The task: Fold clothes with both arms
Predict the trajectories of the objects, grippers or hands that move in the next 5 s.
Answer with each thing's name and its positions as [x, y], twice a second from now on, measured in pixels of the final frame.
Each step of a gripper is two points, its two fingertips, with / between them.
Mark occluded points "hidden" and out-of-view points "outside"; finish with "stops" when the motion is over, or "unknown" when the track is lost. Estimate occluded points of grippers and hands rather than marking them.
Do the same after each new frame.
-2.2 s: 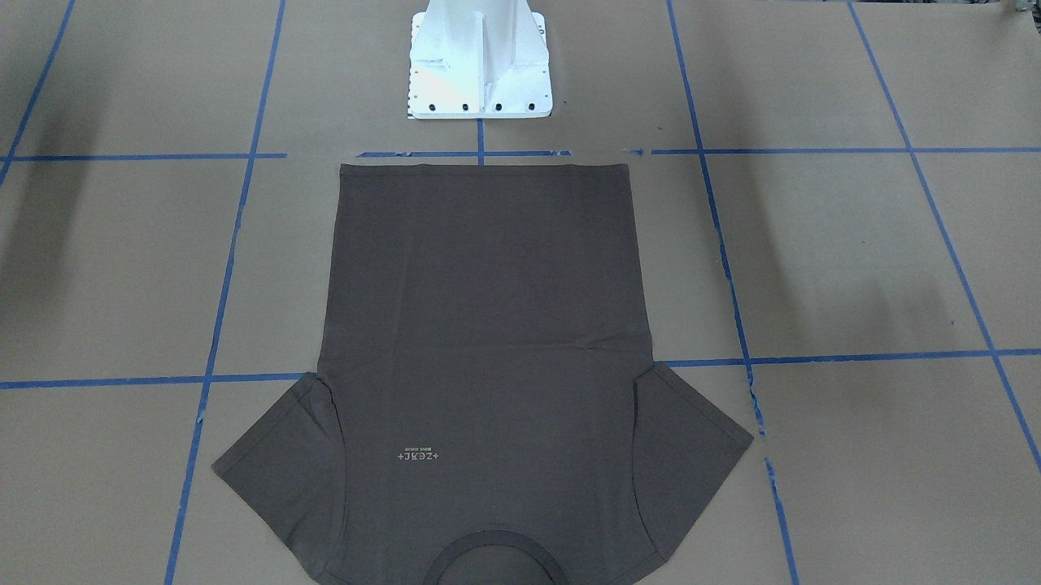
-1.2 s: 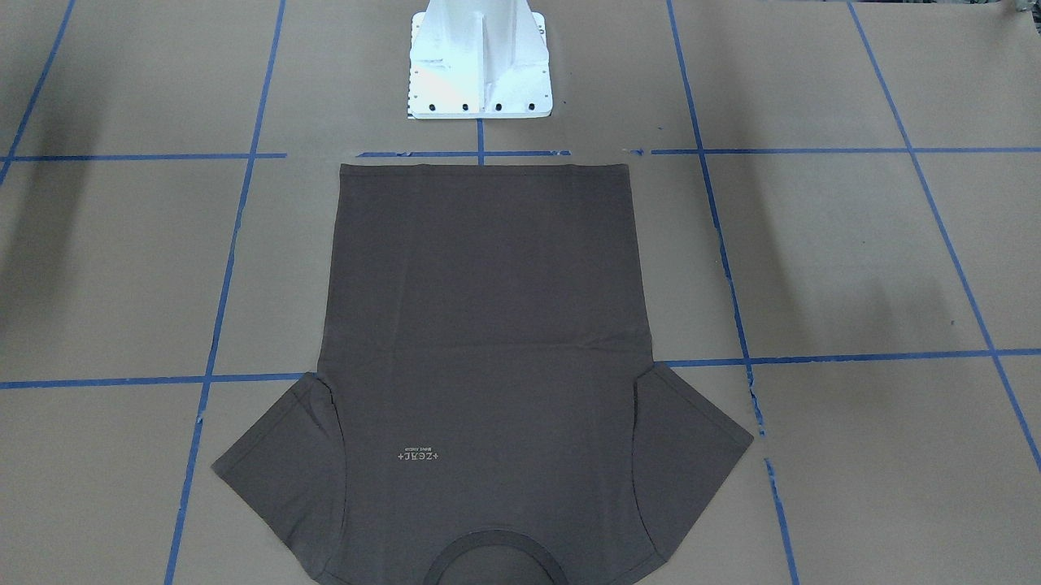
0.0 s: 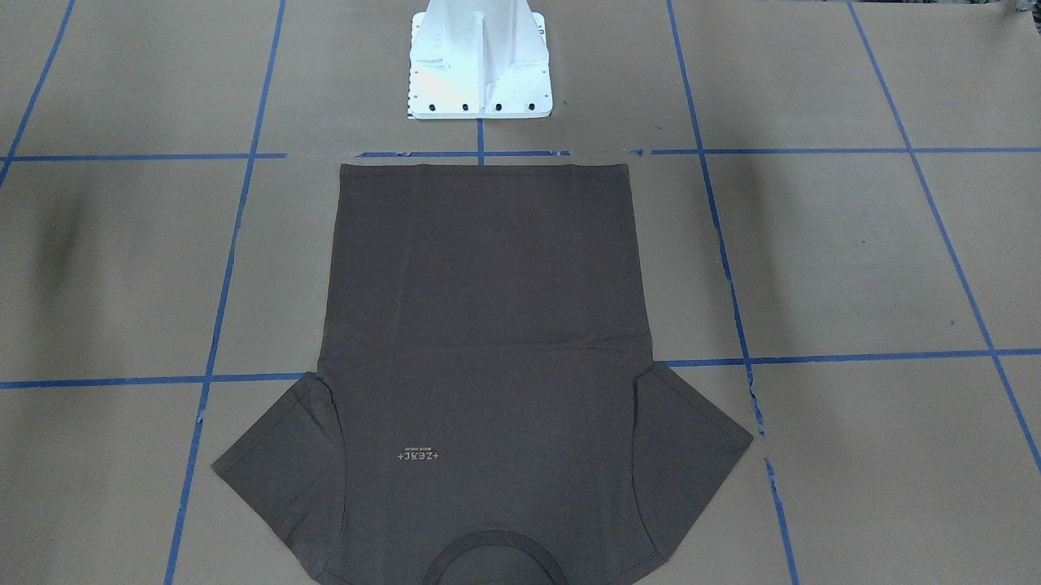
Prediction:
robot's right gripper: outside [152, 378]/[82, 395] [230, 441]/[173, 451] [238, 450]/[189, 456] [247, 455]/[201, 461] [246, 460]/[202, 464] [249, 460]/[207, 464] [247, 461]/[207, 465] [245, 462]/[209, 466] [236, 468]/[235, 468] [274, 473]/[273, 473]

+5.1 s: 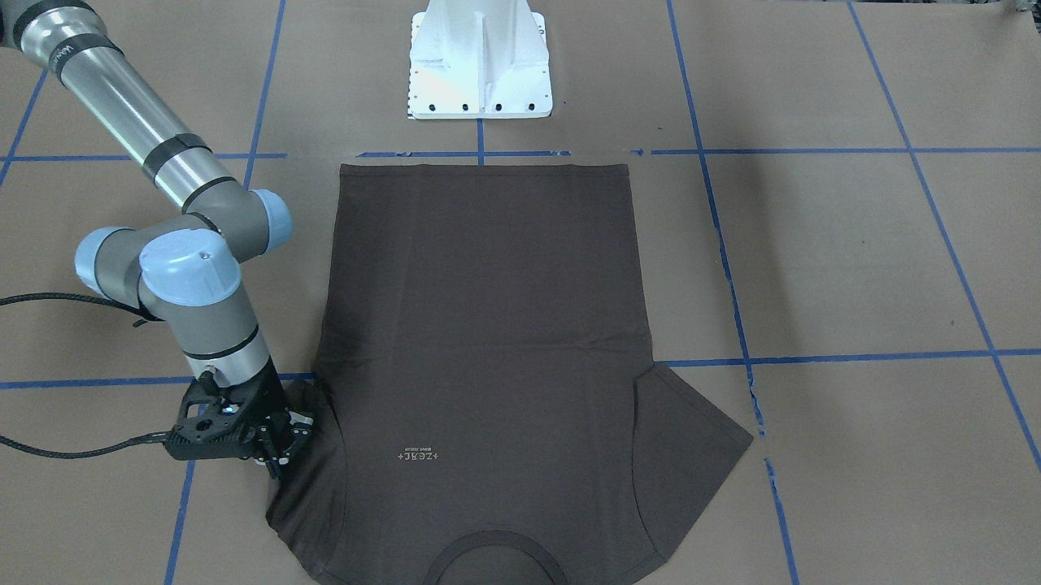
robot's left gripper: outside outside outside outside outside/[1020, 244] [974, 306]/[916, 290] [824, 376]/[797, 375] [780, 424]/[753, 425] [763, 432]/[736, 433] stops
robot's right gripper: [283, 473]/[282, 473] [364, 456]/[363, 456] [385, 447]/[375, 446] [405, 447]/[340, 447] [329, 431]/[253, 444] [268, 400]/[190, 417] [262, 400]/[183, 416] stops

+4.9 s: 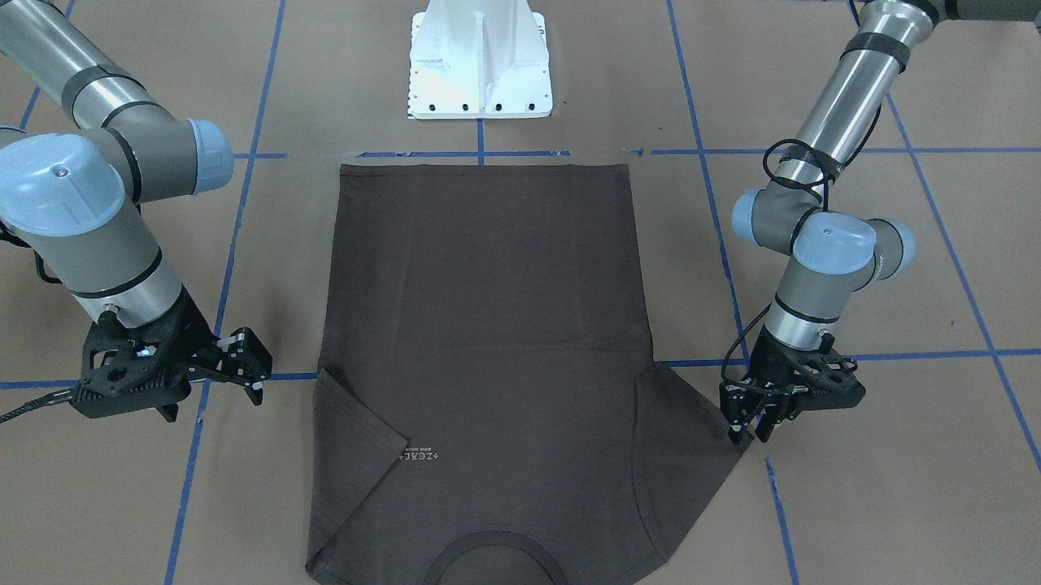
robot's left gripper: [759, 438]/[734, 439] [757, 439]/[732, 441] [757, 440]/[733, 441] [753, 440]/[736, 442] [751, 439]/[734, 440] [740, 438]/[734, 439] [709, 440]/[708, 440] [646, 431]/[644, 432] [609, 431]/[607, 431] [617, 429]/[590, 433] [643, 377]/[585, 377]
robot's right gripper: [258, 400]/[180, 415] [257, 400]/[179, 415] [256, 400]/[179, 415] [256, 400]/[179, 415] [257, 399]/[179, 415] [255, 399]/[178, 414] [254, 398]/[176, 413] [254, 398]/[177, 413] [254, 398]/[176, 413] [254, 397]/[177, 412] [286, 358]/[214, 370]

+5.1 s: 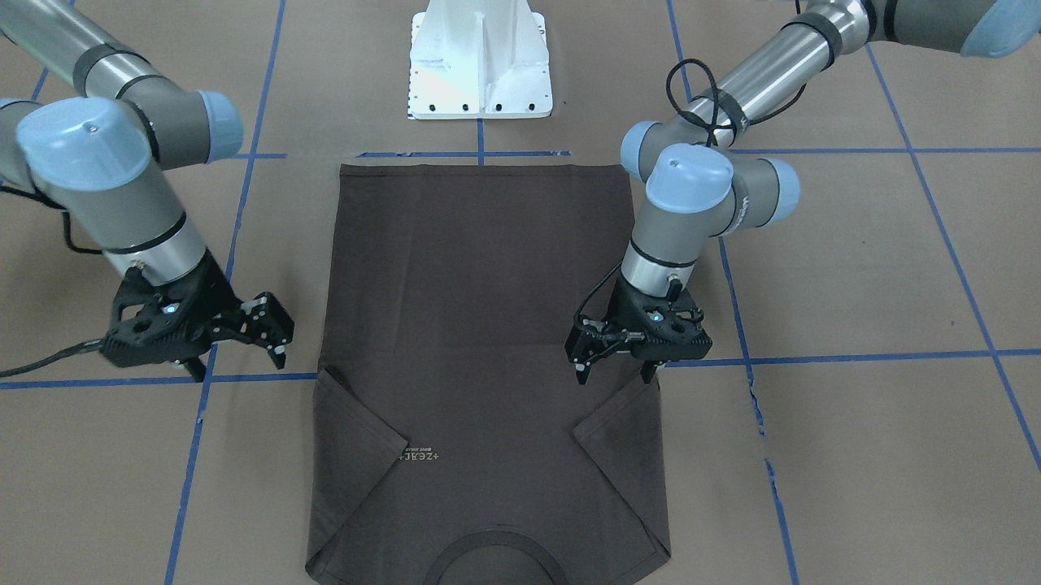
robot's left gripper: [645, 368]/[586, 367] [628, 265]/[572, 251] [633, 202]/[582, 190] [638, 168]/[607, 166] [638, 164]/[613, 164] [633, 167]/[609, 168] [631, 168]/[609, 169] [631, 170]/[610, 170] [622, 171]/[618, 171] stops
robot's right gripper: [295, 347]/[224, 358] [340, 236]/[281, 243] [339, 174]/[285, 177] [338, 162]/[285, 165] [338, 162]/[285, 165] [339, 162]/[285, 165] [339, 162]/[285, 165] [339, 162]/[285, 165] [339, 162]/[285, 165] [342, 162]/[292, 162] [364, 166]/[328, 160]

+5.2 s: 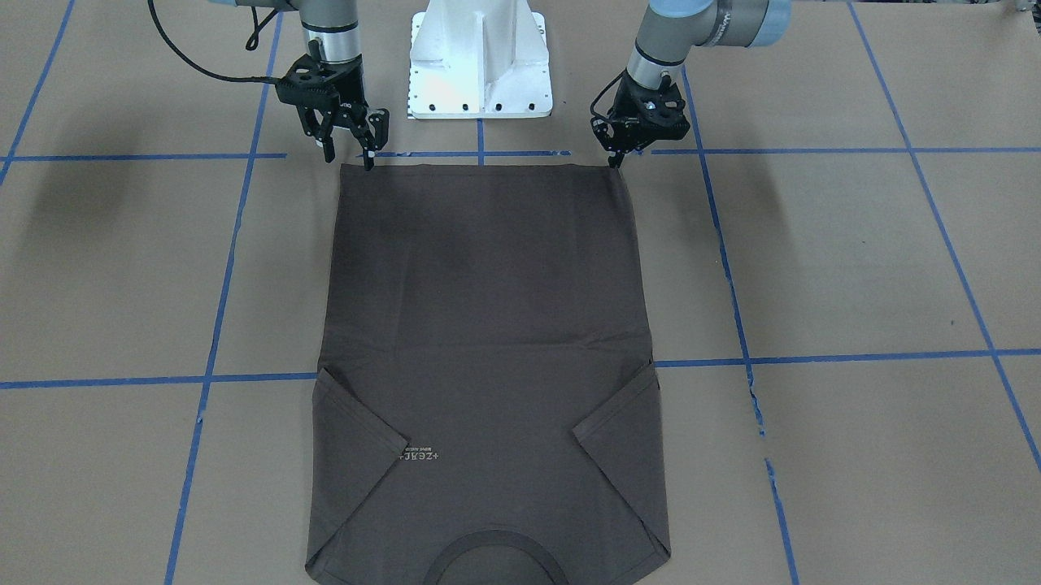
dark brown T-shirt: [488, 380] [488, 380] [488, 380] [488, 380] [488, 380] [486, 350] [482, 303] [478, 255] [479, 257] [482, 283] [484, 306]
robot's left gripper: [613, 167]/[612, 167] [610, 166]/[610, 166] [609, 165]/[608, 165] [608, 165]/[607, 165] [608, 165]/[607, 164] [607, 164]/[607, 164] [601, 117]/[600, 117] [608, 18]/[607, 17] [627, 61]/[626, 61] [645, 144]/[643, 144] [655, 230]/[654, 230]
robot's right gripper: [369, 168]/[333, 161] [366, 174]/[336, 168] [364, 175]/[338, 170] [363, 177]/[337, 171] [363, 178]/[338, 172] [351, 177]/[350, 176] [348, 139]/[347, 139] [309, 37]/[307, 37] [309, 71]/[307, 70] [294, 139]/[293, 139] [310, 253]/[309, 252]

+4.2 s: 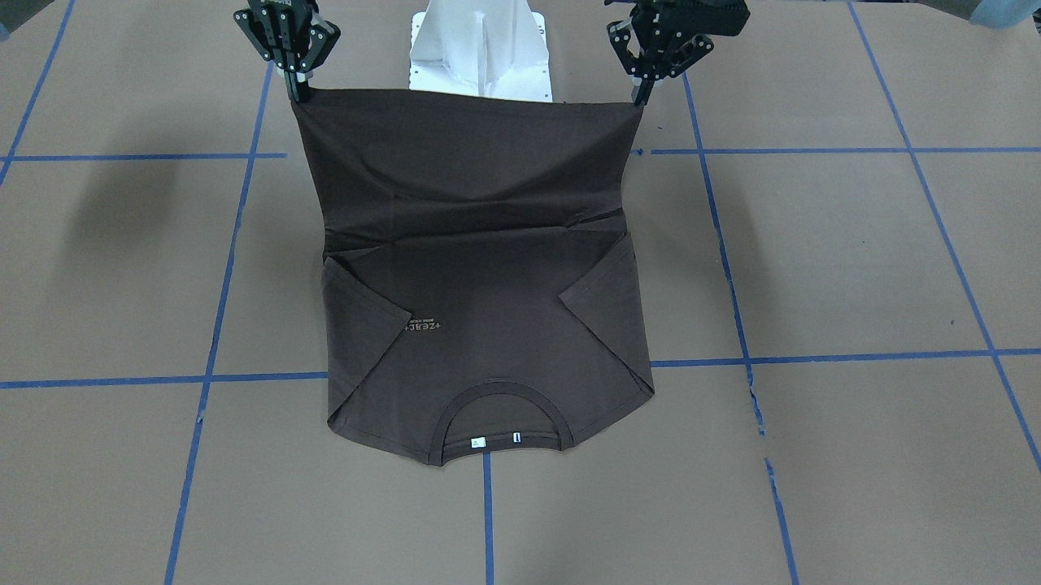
dark brown T-shirt: [481, 271] [483, 294] [485, 317] [486, 333] [486, 335] [485, 336] [485, 336] [485, 336] [487, 336] [493, 334] [516, 338]
robot's left gripper: [639, 104]/[638, 104] [647, 183]/[646, 183] [659, 274]/[658, 274] [648, 341]/[647, 341] [648, 361]/[647, 361] [652, 361]/[643, 361] [672, 328]/[621, 326] [664, 258]/[610, 253] [631, 228]/[591, 225] [612, 226]/[611, 226] [668, 261]/[667, 261]
robot's right gripper: [301, 101]/[299, 100] [304, 192]/[302, 191] [314, 299]/[312, 298] [323, 367]/[322, 367] [318, 381]/[316, 381] [317, 383]/[314, 382] [346, 383]/[301, 374] [350, 331]/[287, 329] [352, 317]/[289, 317] stops

